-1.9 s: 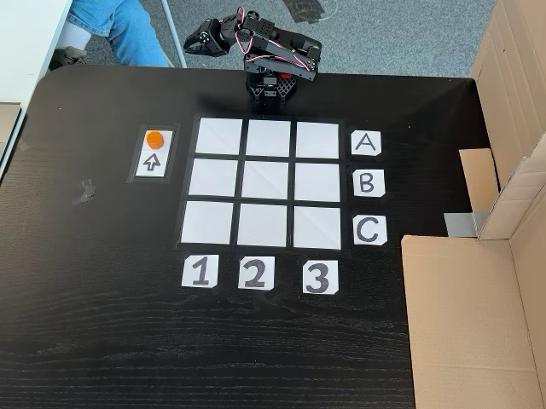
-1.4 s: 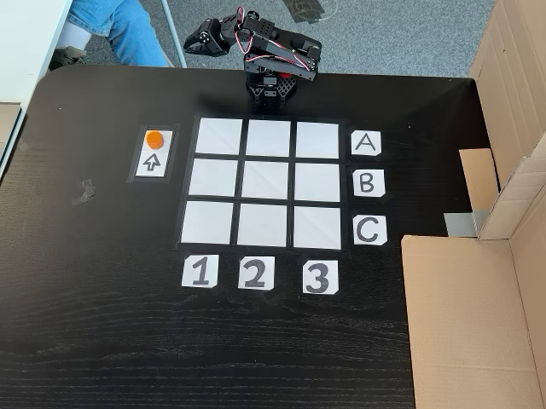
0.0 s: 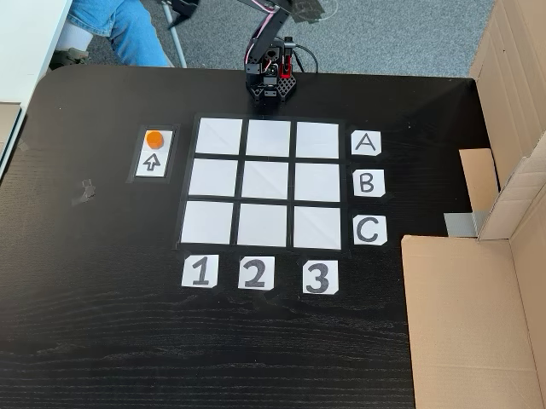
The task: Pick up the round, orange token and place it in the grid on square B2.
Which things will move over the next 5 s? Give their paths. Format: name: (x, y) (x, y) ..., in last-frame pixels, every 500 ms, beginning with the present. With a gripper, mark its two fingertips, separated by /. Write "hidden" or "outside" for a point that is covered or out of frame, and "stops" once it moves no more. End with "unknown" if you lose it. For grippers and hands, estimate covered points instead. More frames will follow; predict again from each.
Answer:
round orange token: (154, 139) (154, 139) (154, 139) (154, 139) (154, 139) (154, 139) (154, 139) (147, 132) (140, 125) (168, 125) (205, 127)
gripper: (166, 25)/(127, 4) (143, 30)/(83, 16) (139, 57)/(81, 61) (147, 86)/(95, 104) (159, 110)/(114, 139) (160, 120)/(117, 152) (158, 127)/(115, 158) (155, 142)/(147, 148) (149, 131)/(140, 136) (158, 97)/(150, 101) (206, 110)/(204, 114)

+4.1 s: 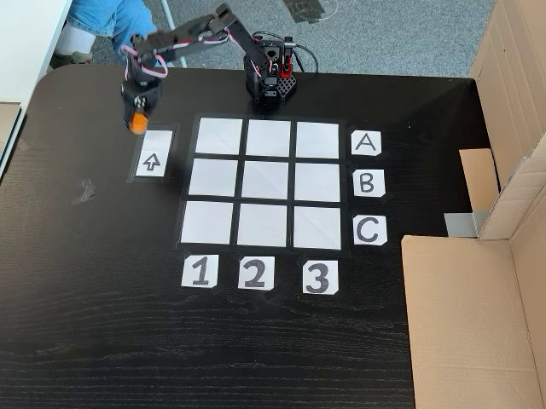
round orange token: (138, 124) (175, 126) (212, 128) (244, 134) (254, 152) (255, 162) (258, 170) (262, 176) stops
gripper: (144, 124)/(134, 128) (165, 94)/(157, 97) (214, 113)/(213, 118) (245, 136)/(246, 142) (253, 150)/(254, 159) (255, 158)/(256, 168) (256, 166)/(257, 176) (262, 173)/(263, 182) (259, 160)/(261, 199) (227, 138)/(211, 161) (176, 89)/(175, 88)

